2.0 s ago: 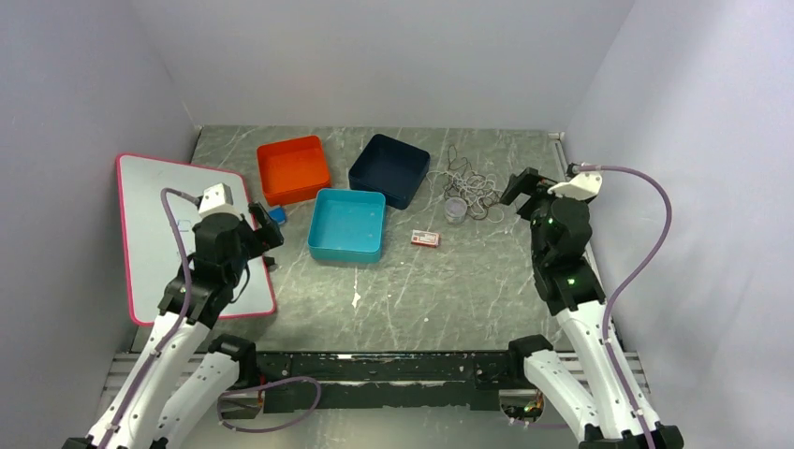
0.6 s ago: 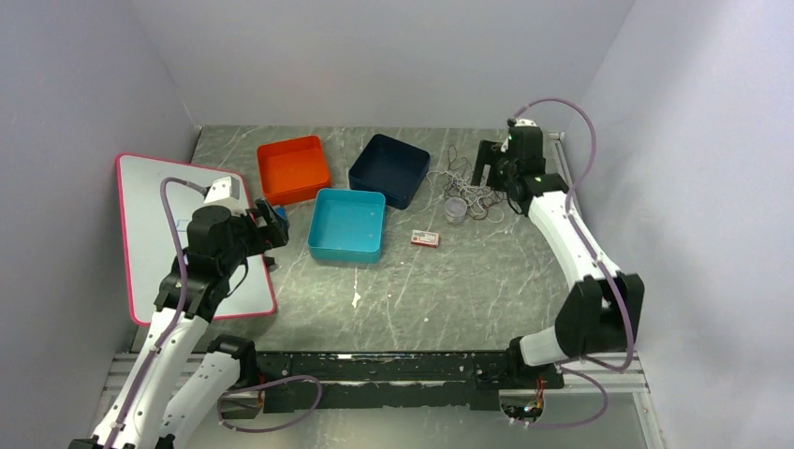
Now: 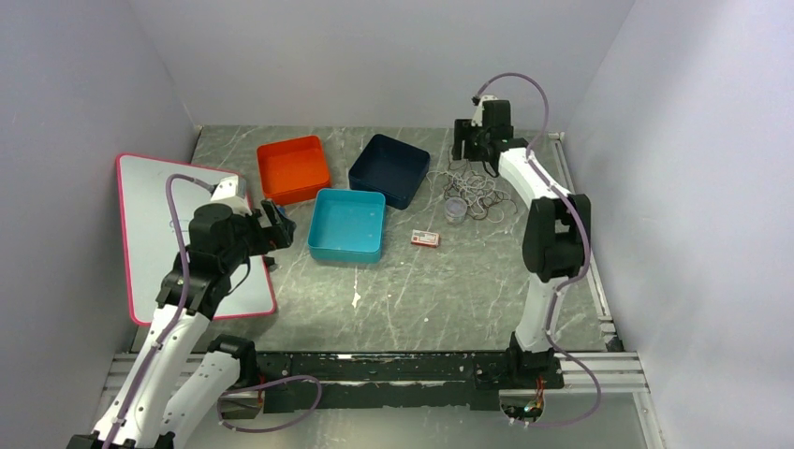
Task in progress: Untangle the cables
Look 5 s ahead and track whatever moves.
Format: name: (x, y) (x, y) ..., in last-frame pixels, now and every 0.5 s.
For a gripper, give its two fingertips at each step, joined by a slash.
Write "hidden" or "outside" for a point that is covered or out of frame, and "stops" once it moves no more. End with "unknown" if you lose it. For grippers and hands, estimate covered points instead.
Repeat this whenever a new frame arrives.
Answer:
brown cable: (468, 184) (468, 184) (468, 184) (468, 183) (473, 172) (476, 170) (477, 174) (477, 179) (478, 182) (478, 182) (481, 173)
robot's left gripper: (258, 229)/(292, 223) (260, 229)/(294, 223) (260, 229)/(294, 223) (260, 229)/(294, 223) (255, 218)/(289, 213) (314, 198)/(343, 204) (409, 188)/(433, 208) (443, 157)/(465, 183) (457, 155)/(475, 184) (476, 149)/(491, 179) (491, 173)/(496, 187)
robot's right gripper: (453, 152)/(475, 152) (449, 151)/(463, 150) (451, 153)/(458, 153) (454, 153)/(454, 153) (473, 118)/(473, 118) (485, 120)/(485, 120) (495, 135)/(495, 135) (490, 144)/(490, 144) (486, 149)/(486, 149) (481, 151)/(481, 151) (479, 139)/(479, 139)

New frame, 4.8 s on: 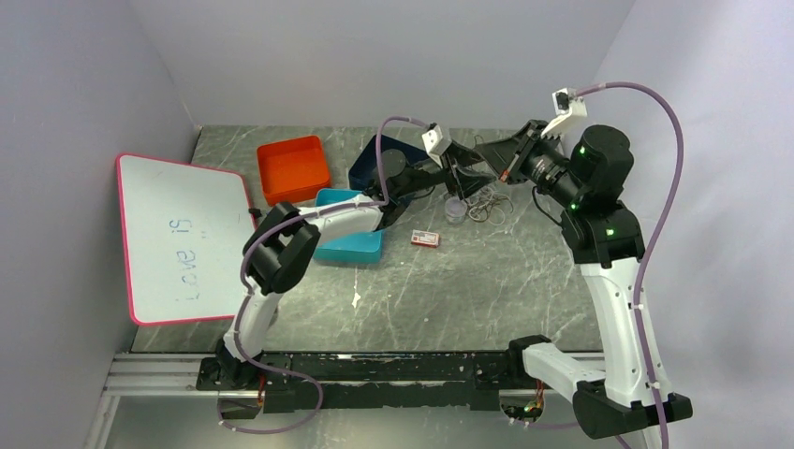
brown cable: (480, 182) (483, 154) (489, 120) (507, 103) (520, 117) (485, 133) (429, 147) (382, 171) (361, 189) (357, 201) (351, 212)
long white cable: (483, 202) (484, 214) (484, 218) (481, 216) stops
robot's left gripper: (489, 160)/(497, 180) (490, 184)/(494, 196) (486, 196)/(490, 206) (462, 223)/(468, 234) (429, 195)/(441, 209) (341, 178)/(368, 187) (282, 208)/(317, 214) (252, 224)/(292, 226) (250, 235)/(289, 236) stops
robot's right gripper: (478, 146)/(478, 146) (494, 103)/(494, 103) (512, 59)/(512, 59) (541, 32)/(541, 32) (569, 29)/(569, 29) (515, 61)/(515, 61) (436, 95)/(436, 95) (389, 115)/(389, 115) (360, 129)/(360, 129) (352, 131)/(352, 131) (345, 153)/(345, 153)

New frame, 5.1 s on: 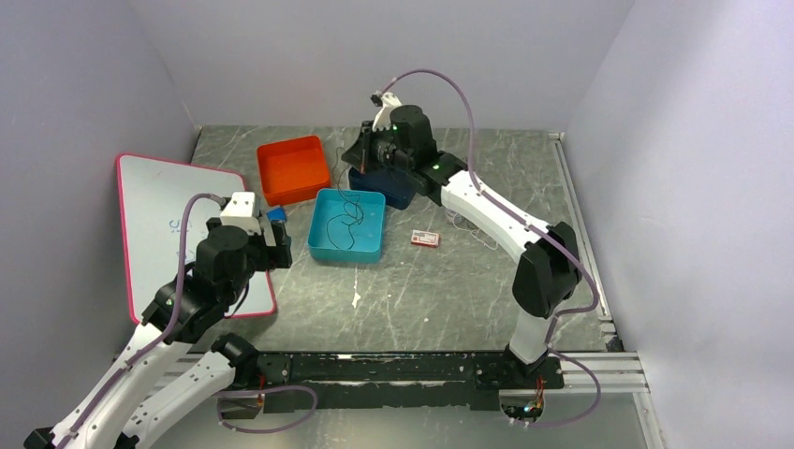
brown cable: (346, 216) (348, 226) (350, 234) stops
robot's left gripper: (249, 236)/(288, 237) (250, 236)/(289, 238) (252, 237)/(292, 240) (252, 237)/(292, 240) (252, 237)/(292, 240) (276, 232)/(313, 238) (286, 232)/(320, 240) (296, 236)/(329, 244) (305, 230)/(337, 239) stops
robot's right gripper: (343, 157)/(343, 157) (344, 192)/(344, 192) (345, 217)/(346, 217) (340, 201)/(353, 196) (362, 192)/(377, 187) (428, 200)/(445, 196) (479, 218)/(495, 220) (467, 195)/(482, 197) (450, 189)/(464, 189) (455, 185)/(460, 185) (460, 181)/(460, 181)

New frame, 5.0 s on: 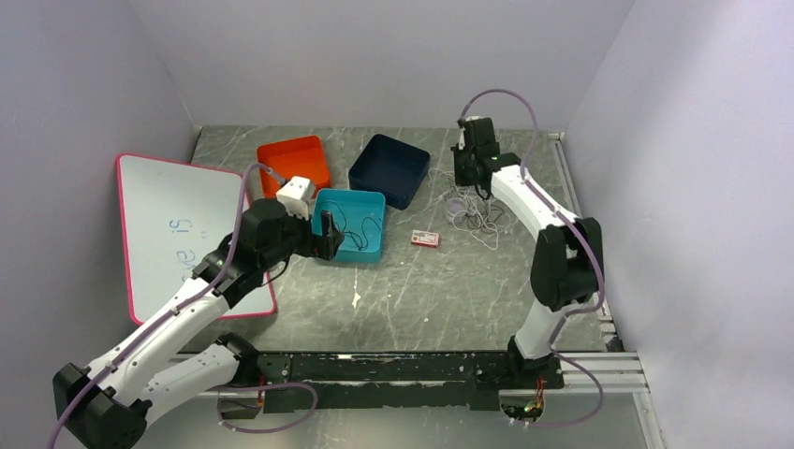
short white cable: (464, 196) (467, 188) (474, 178) (479, 174) (475, 181) (474, 183) (466, 184) (452, 177) (437, 166) stops
long white cable: (478, 215) (477, 213) (475, 211) (475, 217) (470, 239) (469, 242) (469, 241) (468, 239) (462, 234) stops
thin black cable: (476, 201) (479, 203) (481, 205) (484, 209) (486, 221) (486, 224) (485, 224) (482, 224) stops
robot's left gripper: (309, 225)/(342, 234) (325, 196)/(356, 210) (393, 168)/(417, 190) (430, 154)/(450, 181) (464, 153)/(477, 182) (471, 169)/(478, 192) (480, 180)/(481, 181) (466, 162)/(466, 162) (460, 147)/(460, 147) (461, 148)/(461, 149) (463, 155)/(463, 155)
robot's right gripper: (461, 178)/(461, 178) (472, 151)/(472, 151) (491, 119)/(491, 119) (487, 116)/(487, 116) (482, 119)/(482, 119) (481, 120)/(481, 120) (481, 133)/(481, 133) (488, 176)/(505, 175) (469, 182)/(491, 176) (447, 180)/(466, 166) (436, 166)/(449, 157)

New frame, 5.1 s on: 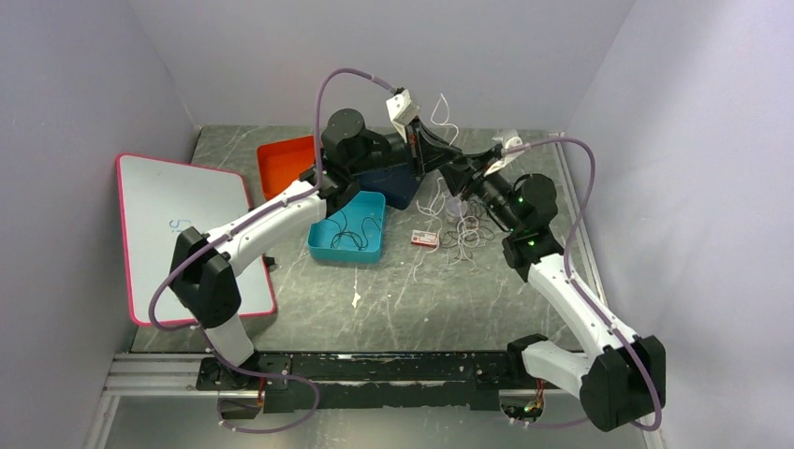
short white cable: (435, 172) (421, 129) (393, 108) (364, 105) (351, 147) (340, 142) (316, 137) (295, 137) (307, 154) (304, 169) (303, 172)
long white cable: (460, 233) (453, 242) stops
robot's left gripper: (463, 155)/(463, 155) (455, 133)/(456, 133) (433, 92)/(433, 92) (387, 81)/(388, 81) (350, 101)/(350, 101) (336, 96)/(337, 96) (320, 87)/(321, 88) (293, 90)/(294, 90) (299, 124)/(300, 124) (301, 156)/(302, 156) (300, 173)/(301, 173)
robot's right gripper: (438, 160)/(447, 154) (456, 181)/(463, 181) (462, 197)/(471, 197) (457, 206)/(470, 206) (456, 204)/(472, 201) (457, 212)/(476, 209) (457, 215)/(476, 212) (455, 215)/(474, 212) stops

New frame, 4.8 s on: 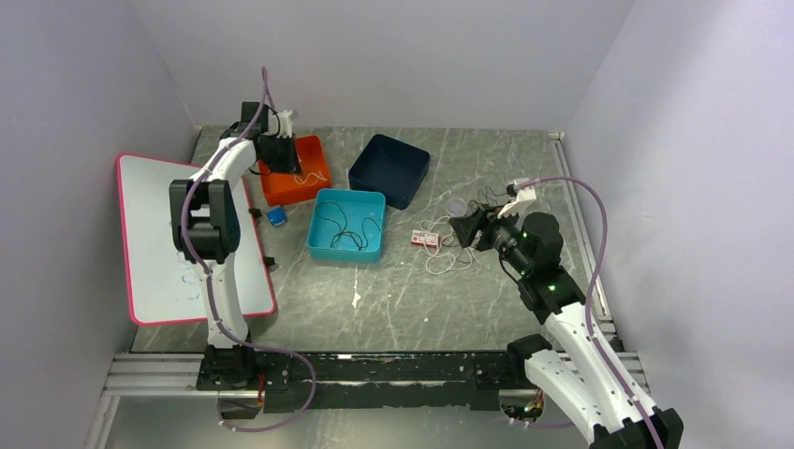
long white cable: (448, 244) (448, 244) (448, 244) (448, 244) (448, 244) (448, 244) (448, 244) (448, 244) (451, 241) (454, 231) (454, 229)
robot's left gripper: (302, 174)/(303, 174) (291, 163)/(294, 163) (287, 165)/(297, 165) (264, 146)/(289, 146) (270, 161)/(293, 160) (290, 196)/(313, 198) (295, 211)/(317, 214) (296, 216)/(317, 218) (320, 208)/(340, 214) (369, 189)/(385, 203) (428, 177)/(440, 205)
robot's right gripper: (451, 218)/(470, 215) (453, 218)/(472, 215) (453, 219)/(472, 215) (452, 219)/(471, 216) (457, 219)/(477, 219) (465, 223)/(482, 226) (472, 238)/(487, 239) (477, 237)/(477, 237) (480, 211)/(480, 211) (485, 183)/(485, 183) (484, 184)/(484, 184)

